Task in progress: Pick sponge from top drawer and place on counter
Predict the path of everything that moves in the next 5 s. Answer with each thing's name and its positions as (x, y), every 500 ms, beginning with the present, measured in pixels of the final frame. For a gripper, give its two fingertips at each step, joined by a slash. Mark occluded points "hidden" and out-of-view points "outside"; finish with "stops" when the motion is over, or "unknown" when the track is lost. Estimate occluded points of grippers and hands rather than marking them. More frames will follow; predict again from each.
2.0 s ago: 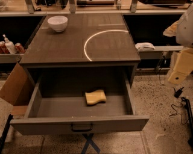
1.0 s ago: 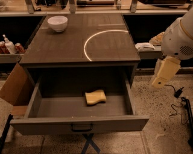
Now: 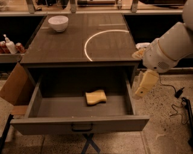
robot gripper with yellow fingers: (132, 56)/(135, 97) (122, 66)/(124, 105) (118, 71)/(120, 108) (115, 72)/(117, 109) (109, 74)/(111, 110) (105, 75)/(106, 109) (101, 76)/(101, 109) (98, 78)/(98, 109) (95, 81)/(96, 109) (94, 84)/(95, 110) (94, 86)/(95, 108)

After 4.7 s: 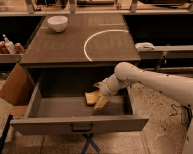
yellow sponge: (96, 97) (97, 96) (99, 95) (102, 93) (104, 89) (103, 82) (101, 66) (99, 52) (98, 43) (96, 39) (96, 36)
robot gripper with yellow fingers: (93, 85)/(95, 110) (95, 86)/(96, 107) (96, 87)/(97, 103) (99, 86)/(101, 100) (101, 83)/(103, 97) (100, 75)/(102, 90) (97, 59)/(101, 75) (94, 45)/(98, 61) (93, 37)/(96, 51) (92, 33)/(93, 47) (93, 30)/(93, 43)

